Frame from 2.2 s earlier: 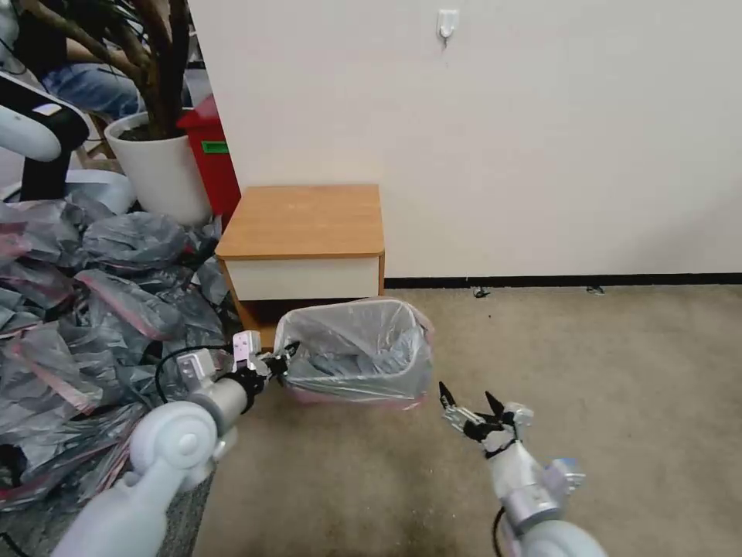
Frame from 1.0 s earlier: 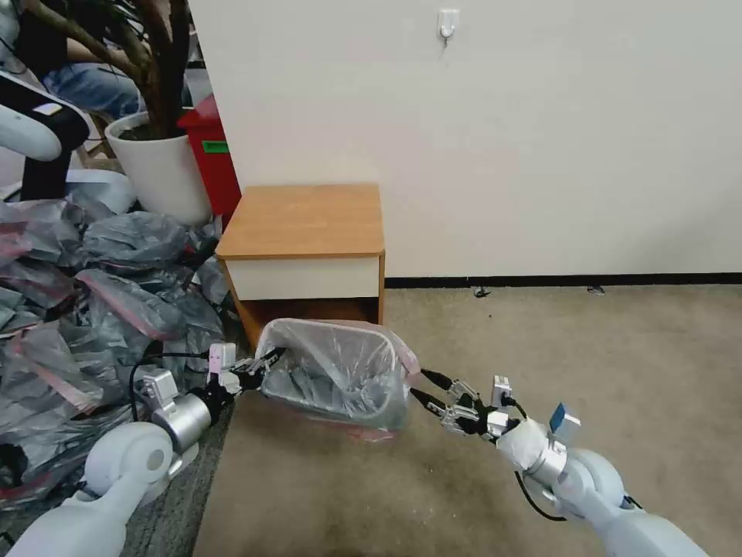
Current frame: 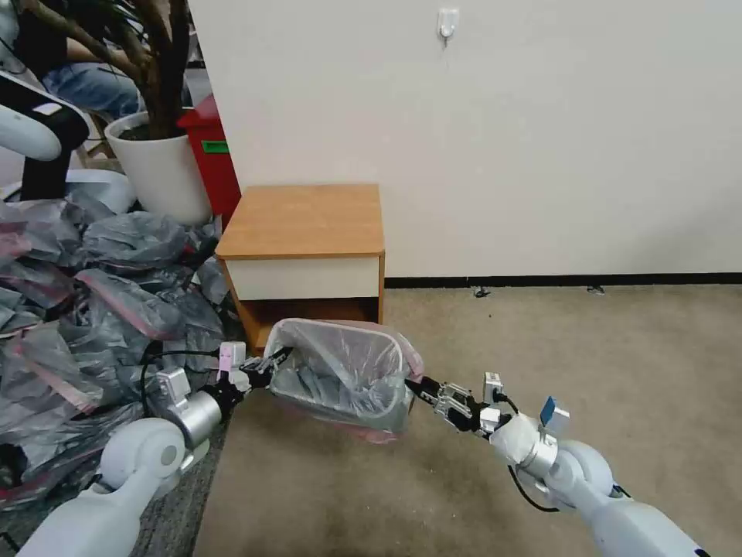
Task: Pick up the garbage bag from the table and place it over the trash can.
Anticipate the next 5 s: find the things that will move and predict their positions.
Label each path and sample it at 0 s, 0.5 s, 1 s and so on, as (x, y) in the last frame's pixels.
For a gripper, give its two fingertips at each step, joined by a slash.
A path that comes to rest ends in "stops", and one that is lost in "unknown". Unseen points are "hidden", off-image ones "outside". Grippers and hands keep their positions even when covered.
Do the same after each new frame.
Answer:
rectangular trash can: (339, 375) (339, 375) (340, 375) (344, 379) (346, 383) (343, 376) (340, 372) (338, 372) (341, 387) (339, 391) (347, 394)
robot's left gripper: (290, 347)/(291, 347) (292, 348)/(293, 348) (293, 352)/(294, 352) (296, 356)/(297, 356) (300, 360)/(301, 360) (291, 348)/(292, 348) (284, 349)/(286, 349) (286, 364)/(288, 364) (285, 374)/(286, 374) (282, 373)/(283, 373) (288, 376)/(289, 376)
robot's right gripper: (411, 376)/(408, 383) (414, 374)/(412, 375) (417, 370)/(412, 374) (416, 369)/(414, 370) (421, 367)/(419, 368) (452, 368)/(440, 372) (510, 341)/(472, 353) (481, 323)/(436, 361) (431, 346)/(402, 393) (393, 383)/(386, 400) (365, 399)/(365, 399)

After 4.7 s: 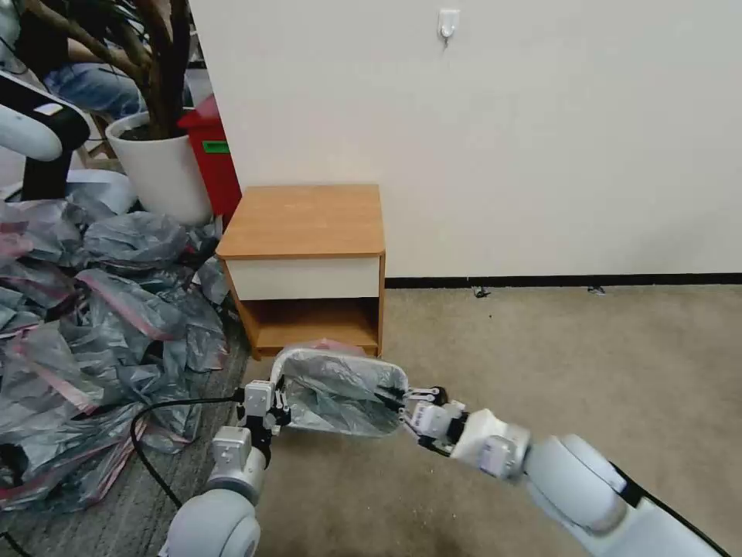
gray garbage bag: (339, 390) (353, 392) (367, 394) (378, 396) (383, 398) (389, 400) (394, 401) (400, 405) (402, 409) stops
rectangular trash can: (339, 392) (353, 394) (367, 397) (378, 399) (383, 400) (389, 402) (394, 403) (398, 407) (401, 411) stops
robot's left gripper: (282, 373)/(283, 373) (293, 375)/(295, 375) (310, 375)/(311, 375) (324, 378)/(325, 378) (328, 382)/(329, 382) (333, 379)/(334, 379) (337, 382)/(338, 382) (340, 384)/(342, 385) (343, 388)/(345, 388) stops
robot's right gripper: (377, 390)/(376, 394) (359, 400)/(359, 400) (374, 394)/(374, 394) (383, 399)/(383, 399) stops

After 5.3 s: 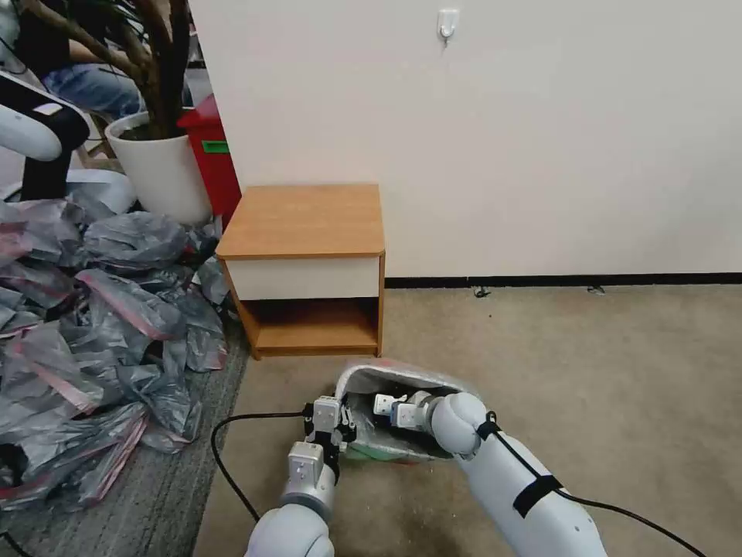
gray garbage bag: (406, 412) (403, 403) (400, 395) (398, 386) (398, 401) (399, 415) (400, 421) stops
rectangular trash can: (403, 413) (401, 405) (399, 396) (397, 388) (397, 403) (398, 418) (401, 424) stops
robot's left gripper: (344, 388)/(346, 388) (337, 384)/(338, 384) (330, 374)/(331, 374) (339, 376)/(341, 376) (343, 401)/(344, 400) (342, 414)/(343, 414) (328, 418)/(348, 412) (319, 416)/(359, 404) (312, 376)/(349, 368) (234, 338)/(289, 340) (214, 364)/(271, 364)
robot's right gripper: (378, 399)/(378, 400) (376, 401)/(376, 402) (386, 391)/(386, 391) (431, 337)/(431, 338) (521, 273)/(503, 278) (556, 289)/(502, 294) (559, 299)/(495, 305) (558, 302)/(495, 307) (569, 300)/(504, 303) (576, 315)/(506, 320) (540, 349)/(481, 358)

